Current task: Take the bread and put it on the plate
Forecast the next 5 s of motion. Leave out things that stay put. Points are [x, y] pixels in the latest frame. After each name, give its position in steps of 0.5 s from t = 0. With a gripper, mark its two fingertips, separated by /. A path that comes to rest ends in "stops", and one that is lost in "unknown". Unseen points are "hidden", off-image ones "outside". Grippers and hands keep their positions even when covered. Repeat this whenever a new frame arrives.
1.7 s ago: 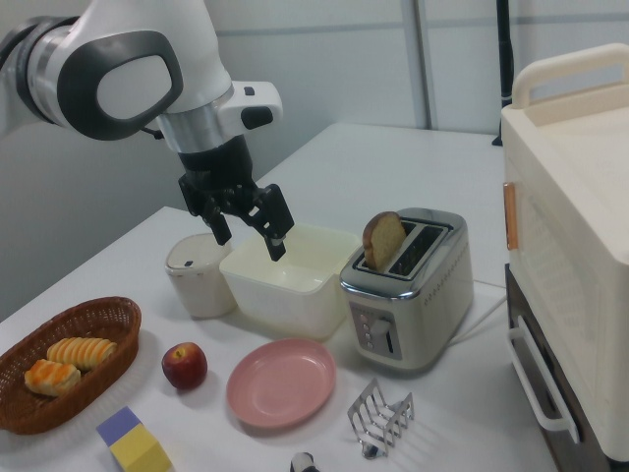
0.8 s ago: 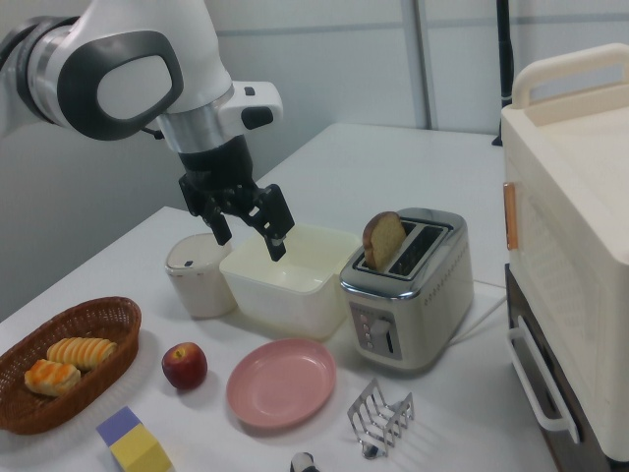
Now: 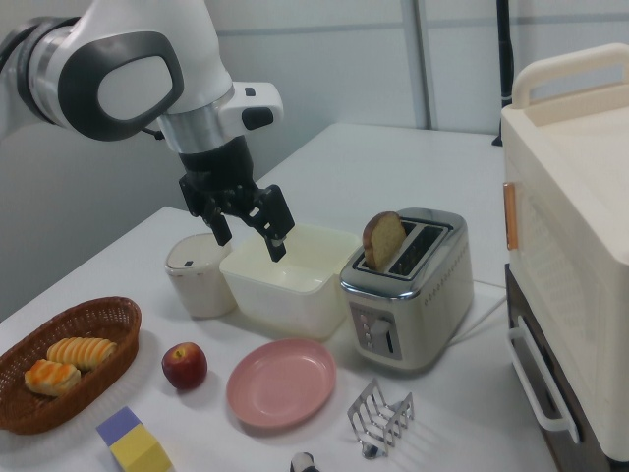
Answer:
slice of bread: [386, 256] [386, 256] [386, 256] [386, 256] [386, 256] [386, 256] [386, 256] [386, 256] [387, 247] [388, 233] [389, 219]
gripper: [279, 257]/[230, 243] [308, 243]/[259, 231] [370, 249]/[322, 241] [406, 246]/[359, 245] [411, 253]/[366, 254] [400, 243]/[356, 247] [389, 241]/[345, 246] [395, 240]/[351, 245] [386, 244]/[369, 246] [381, 244]/[375, 244] [376, 208]/[371, 209]

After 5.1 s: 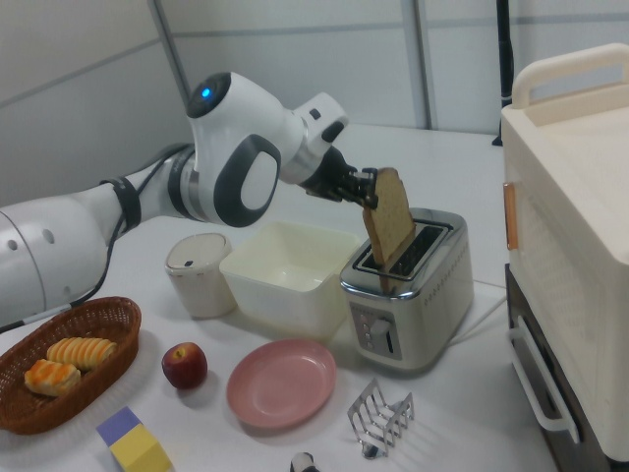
slice of bread: [389, 217] [370, 190] [338, 204] [298, 252] [274, 292] [285, 313] [293, 328] [296, 334] [290, 354] [282, 375] [279, 383]
gripper: [375, 204]/[370, 204] [359, 156]/[354, 157] [297, 179]/[292, 180] [258, 227]/[253, 227] [269, 277]/[264, 278] [279, 298]/[274, 299] [280, 303]/[276, 305] [286, 312]/[282, 314] [294, 309]/[273, 315] [300, 305]/[269, 315] [306, 289]/[264, 301]

